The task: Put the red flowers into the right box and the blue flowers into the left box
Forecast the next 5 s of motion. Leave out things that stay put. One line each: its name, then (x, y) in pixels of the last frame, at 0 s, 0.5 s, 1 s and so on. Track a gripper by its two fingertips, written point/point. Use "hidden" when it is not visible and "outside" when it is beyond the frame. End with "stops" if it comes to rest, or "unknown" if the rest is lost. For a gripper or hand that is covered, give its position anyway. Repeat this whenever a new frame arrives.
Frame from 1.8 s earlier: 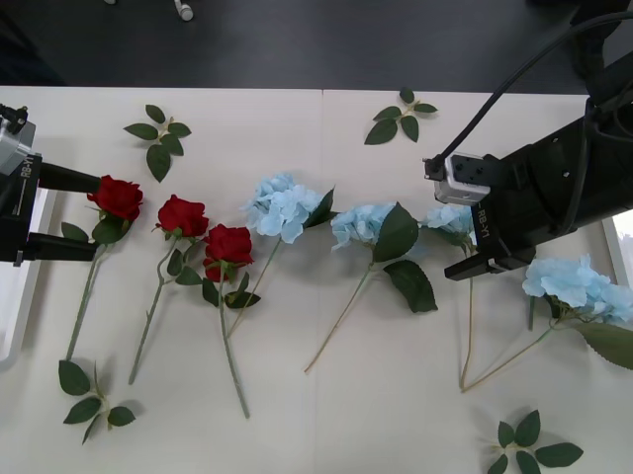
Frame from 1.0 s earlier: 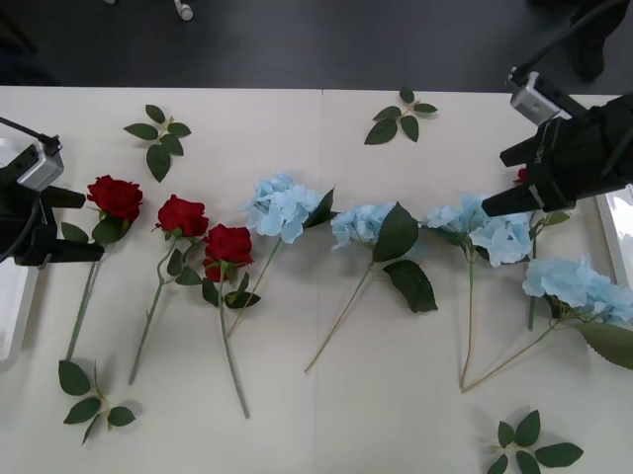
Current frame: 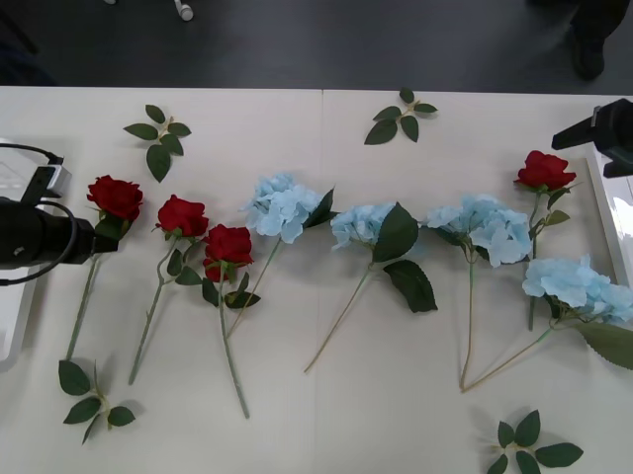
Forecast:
red rose: (103, 247) (103, 247) (103, 247) (106, 243) (108, 225) (100, 195) (111, 144) (100, 106) (119, 116) (155, 131) (216, 121)
red rose: (172, 265) (172, 265) (172, 265) (172, 265) (171, 260) (182, 248) (188, 264) stops
red rose: (542, 217) (542, 217) (542, 217) (542, 217) (545, 219) (551, 222) (559, 182) (609, 105) hidden hidden hidden
robot's left gripper: (114, 244)/(65, 241) (128, 248)/(79, 252) (128, 247)/(79, 253) (117, 253)/(95, 255) (117, 239)/(116, 240) (109, 201)/(108, 201) (136, 168)/(136, 168) (128, 133)/(128, 132) (154, 179)/(154, 178) (186, 182)/(186, 180) (242, 164)/(242, 162)
robot's right gripper: (557, 147)/(603, 174) (520, 180)/(567, 207) (527, 206)/(572, 233) (514, 228)/(558, 256) (524, 235)/(552, 250) (540, 242)/(541, 243) (551, 202)/(552, 203) (597, 148)/(598, 148) outside outside outside

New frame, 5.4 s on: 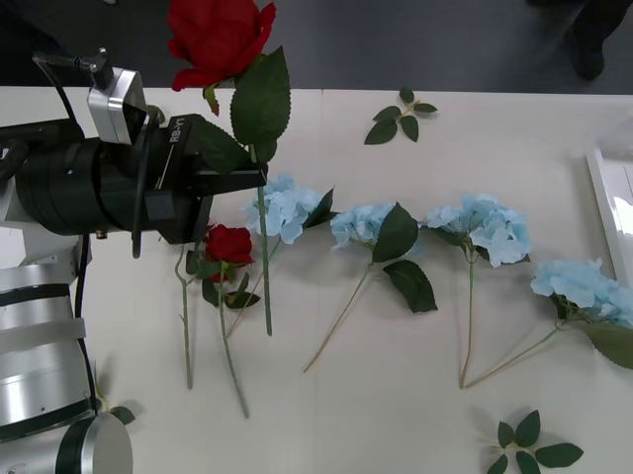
red rose: (239, 123) (243, 124) (243, 124) (243, 124) (243, 124) (243, 124) (243, 124) (243, 124) (243, 124) (243, 125) (253, 128)
robot's right gripper: outside outside outside (513, 108)/(534, 101) (389, 204)/(406, 193) (314, 252)/(334, 247) (319, 230)/(346, 230) (293, 254)/(320, 248) (215, 291)/(252, 280) (209, 275)/(226, 270) (224, 263)/(225, 263)

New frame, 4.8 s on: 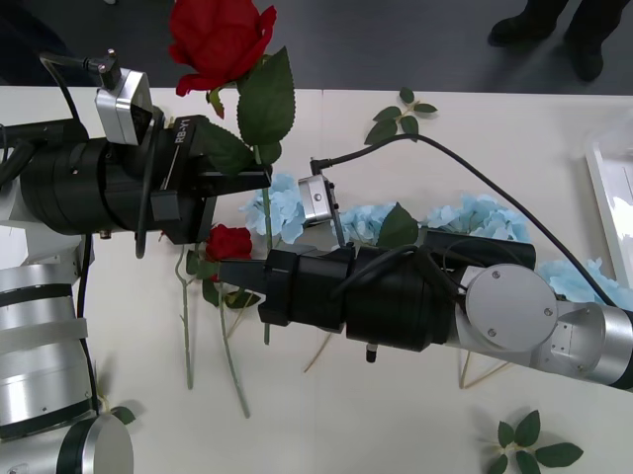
red rose: (242, 127) (269, 128) (314, 103) (412, 44) (541, 10) hidden hidden hidden hidden hidden hidden
robot's left gripper: (266, 170)/(266, 169) (263, 193)/(269, 147) (260, 210)/(271, 133) (250, 224)/(258, 155) (186, 228)/(188, 166) (176, 241)/(154, 198) (154, 249)/(109, 219) (148, 269)/(102, 244) (154, 271)/(107, 258) (185, 270)/(138, 266) (208, 275)/(162, 273)
robot's right gripper: (219, 265)/(220, 265) (241, 254)/(241, 254) (280, 234)/(281, 234) (370, 141)/(371, 142) (494, 64)/(494, 64) outside outside outside outside outside outside

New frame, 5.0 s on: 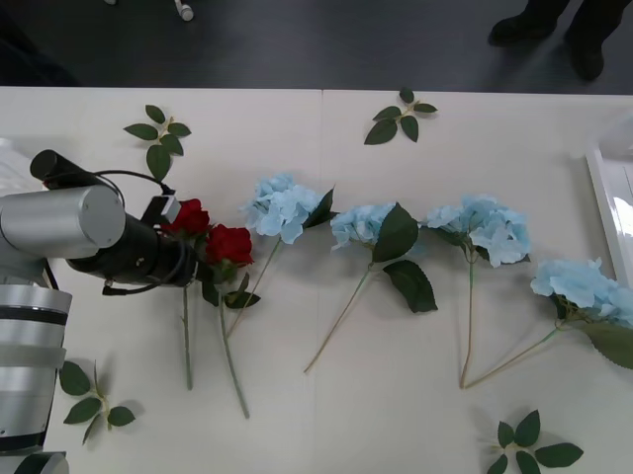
red rose: (188, 269) (194, 261) (200, 253) (211, 178) (219, 117) (268, 106) (297, 94) (303, 97) (303, 97) (304, 97) (309, 98)
robot's left gripper: (208, 275)/(162, 273) (202, 281)/(181, 279) (197, 263)/(197, 263) (205, 203)/(205, 203) (220, 164)/(220, 163) (271, 170)/(271, 170) (299, 155)/(299, 154) (305, 158)/(305, 157) stops
robot's right gripper: outside outside (610, 194)/outside (560, 234)/(598, 238) (559, 168)/(589, 178) (563, 229)/(588, 214) (493, 245)/(518, 223) (399, 240)/(420, 211) (334, 237)/(354, 206) (288, 232)/(309, 198) (297, 219)/(297, 218)

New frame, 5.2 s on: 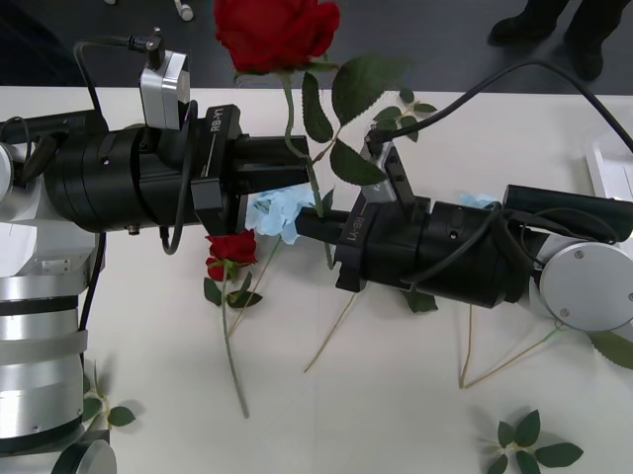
red rose: (311, 99) (334, 89) (457, 47) (608, 64) hidden hidden hidden hidden (622, 195) stops
red rose: (231, 293) (231, 293) (231, 293) (231, 293) (231, 293) (231, 293) (231, 293) (231, 293) (228, 294) (241, 273) (266, 212)
robot's left gripper: (305, 166)/(305, 150) (304, 198)/(306, 123) (274, 192)/(274, 125) (213, 191)/(201, 166) (214, 238)/(175, 219) (212, 269)/(159, 268) (225, 296)/(170, 295) (236, 299)/(183, 295) (232, 301)/(205, 299) (226, 281)/(226, 281) (252, 223)/(251, 223)
robot's right gripper: (297, 217)/(297, 216) (303, 215)/(303, 214) (425, 186)/(425, 185) (599, 181)/(599, 180) outside outside outside outside outside outside outside

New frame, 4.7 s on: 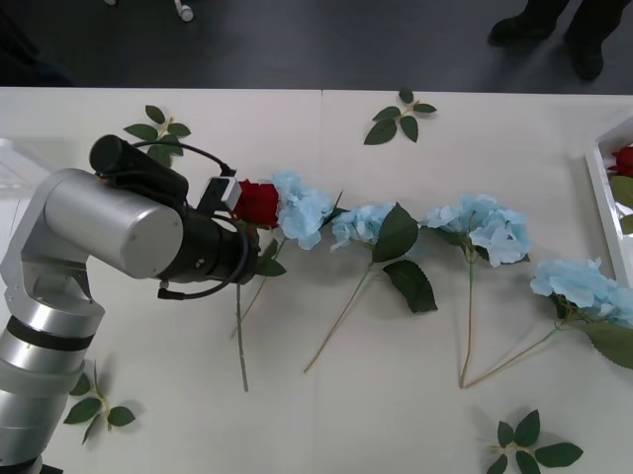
red rose: (251, 259) (275, 181) (302, 140) (305, 114) (307, 106) (307, 106) (307, 106) (307, 109) (370, 95) (460, 81) (592, 71)
robot's left gripper: (242, 264)/(241, 264) (263, 193)/(263, 193) (313, 176)/(313, 175) (315, 148)/(315, 148) (321, 137)/(321, 136) (321, 137)/(321, 136) (321, 137)/(321, 136) (322, 138)/(321, 135) (334, 171)/(310, 107) (333, 177)/(307, 110) (296, 199)/(257, 149)
robot's right gripper: outside outside outside (567, 231)/(588, 217) (435, 236)/(453, 216) (346, 263)/(366, 237) (306, 255)/(327, 232) (321, 237)/(321, 236) (326, 235)/(326, 235) (454, 200)/(455, 199) (582, 181)/(582, 180)

